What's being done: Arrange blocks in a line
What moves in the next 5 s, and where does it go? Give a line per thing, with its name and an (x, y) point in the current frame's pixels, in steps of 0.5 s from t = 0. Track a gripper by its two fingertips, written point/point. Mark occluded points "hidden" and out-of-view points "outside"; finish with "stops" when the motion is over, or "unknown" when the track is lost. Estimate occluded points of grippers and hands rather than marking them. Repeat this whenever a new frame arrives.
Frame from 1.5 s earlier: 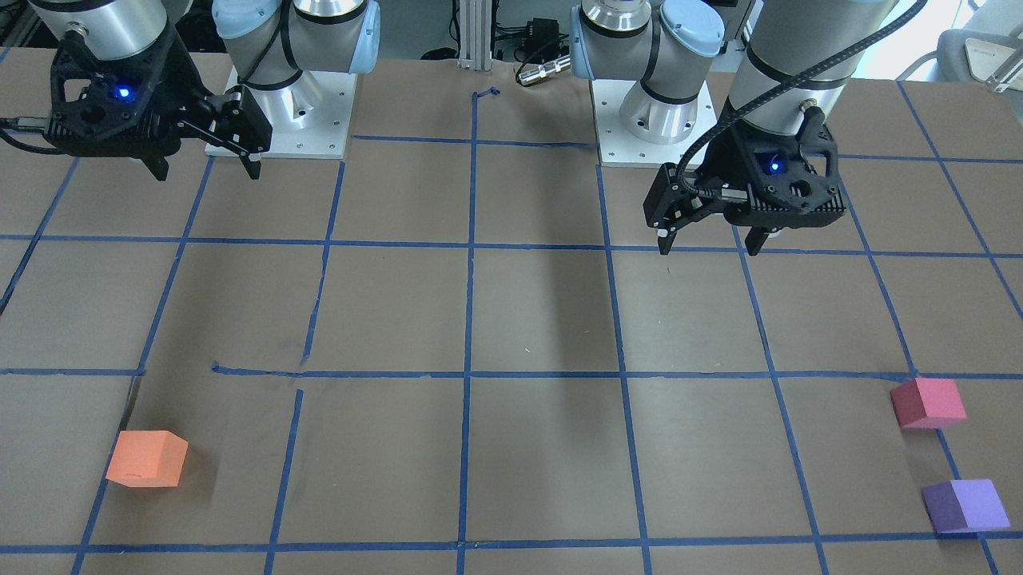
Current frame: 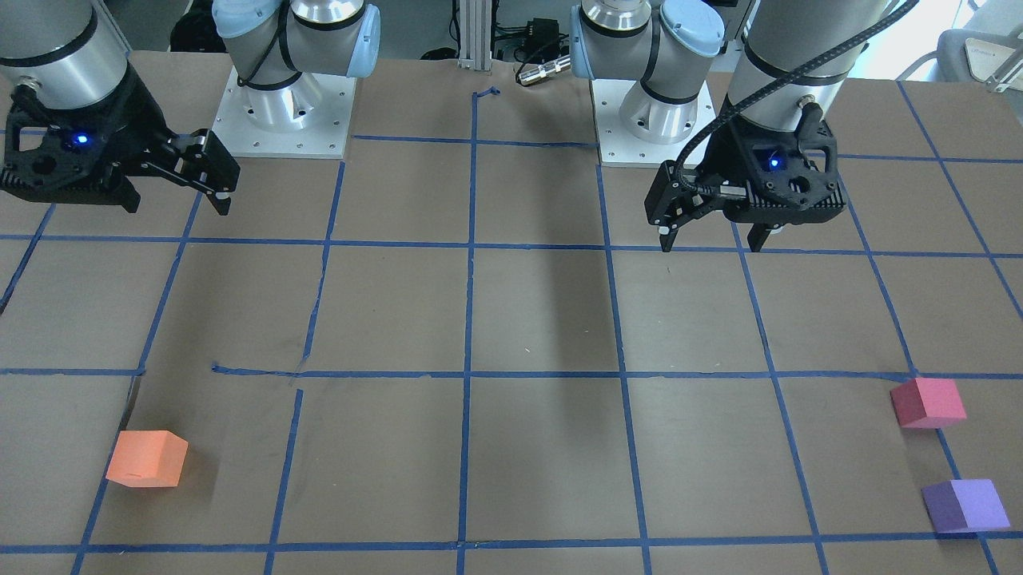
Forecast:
orange block: (147, 458) (147, 458) (147, 458) (147, 458) (147, 458) (146, 459) (144, 463) (204, 461) (354, 450) (476, 442) (495, 442)
robot's right gripper: (223, 208)/(139, 205) (196, 232)/(113, 230) (154, 322)/(69, 326) (138, 411)/(57, 415) (150, 452)/(76, 455) (170, 466)/(102, 468) (164, 472)/(115, 472) (223, 480)/(176, 479) (408, 459)/(366, 461) (508, 443)/(469, 448) (533, 434)/(493, 440)

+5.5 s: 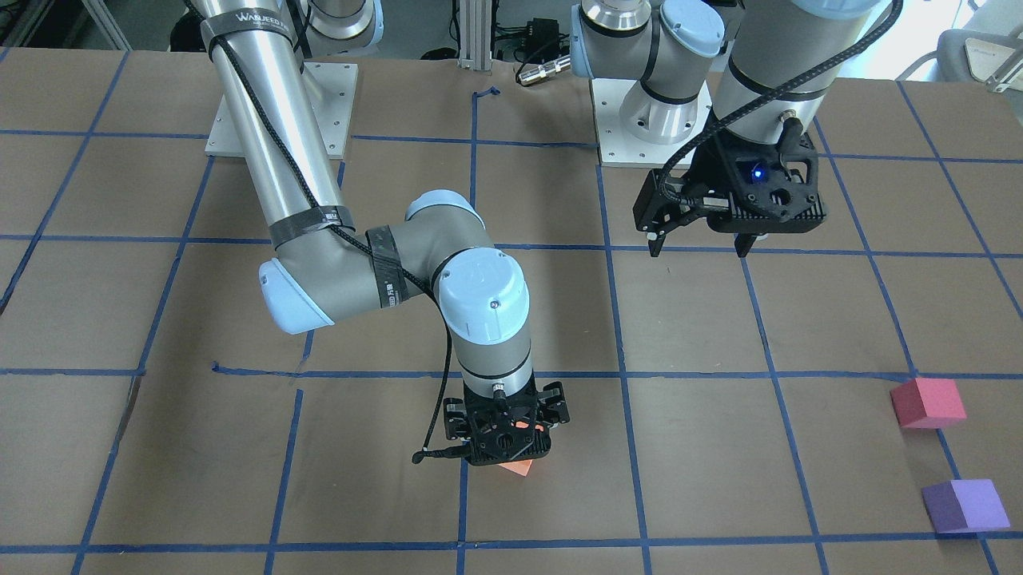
orange block: (515, 442) (515, 442) (515, 442) (515, 442) (515, 442) (515, 442) (515, 442) (564, 448) (684, 462) (803, 475) (879, 465)
robot's left gripper: (734, 250)/(656, 250) (738, 252)/(660, 252) (725, 301)/(648, 297) (635, 389)/(566, 378) (557, 416)/(494, 398) (539, 437)/(480, 416) (539, 451)/(482, 428) (534, 453)/(499, 439) (605, 471)/(566, 463) (795, 472)/(756, 478) (914, 439)/(880, 448)
robot's right gripper: (540, 431)/(476, 439) (497, 366)/(428, 370) (465, 307)/(391, 309) (440, 282)/(364, 283) (357, 242)/(273, 245) (261, 230)/(170, 234) (250, 217)/(157, 221) (268, 191)/(180, 194) (275, 181)/(191, 184) stops

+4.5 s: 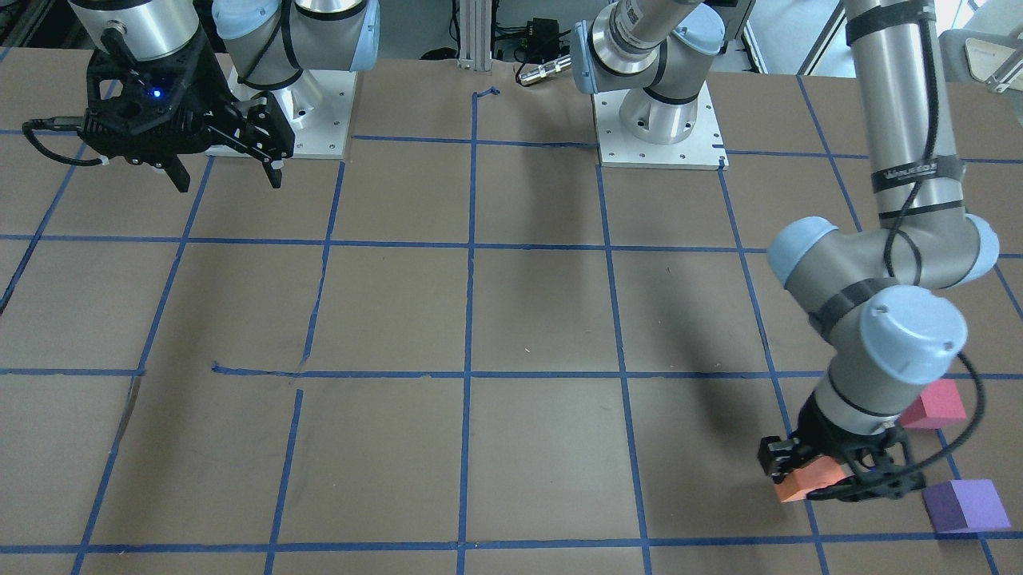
orange block: (810, 476) (883, 464) (956, 453) (975, 454) (970, 453) (960, 453) (948, 454) (937, 455) (942, 456) stops
robot's left gripper: (805, 470)/(766, 476) (919, 438)/(886, 447) (968, 443)/(934, 449) (977, 450)/(944, 456) (972, 447)/(939, 454) (958, 449)/(927, 455) (942, 451)/(911, 457) (936, 453)/(904, 457) (944, 457)/(910, 458) stops

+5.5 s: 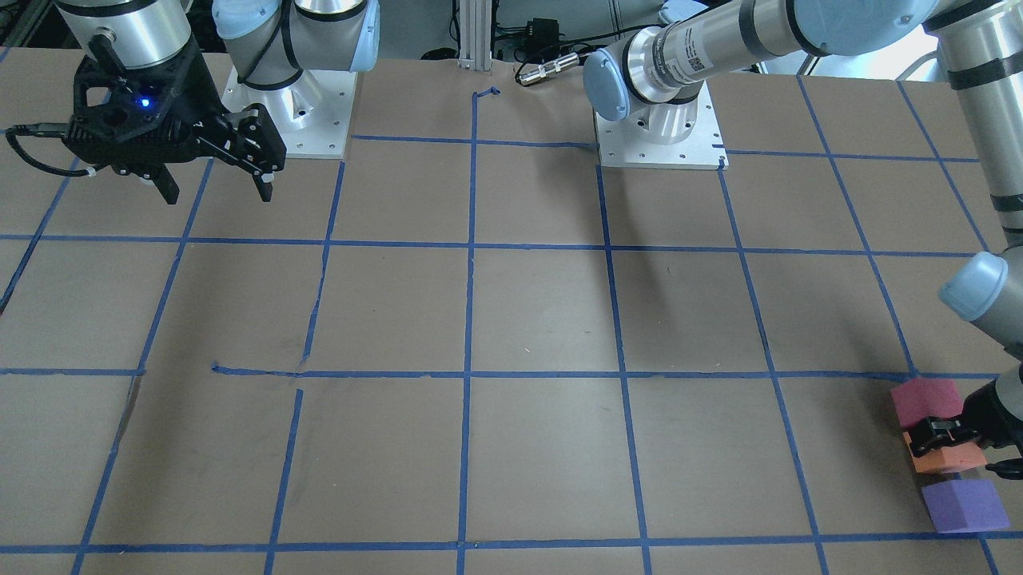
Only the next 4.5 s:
robot's left gripper: (945, 451)/(912, 452) (946, 453)/(907, 453) (978, 448)/(922, 450) (1021, 405)/(957, 406) (1013, 289)/(946, 288) (956, 219)/(894, 224) (887, 213)/(826, 230) (749, 226)/(682, 242) (713, 220)/(642, 230) (700, 222)/(622, 217)

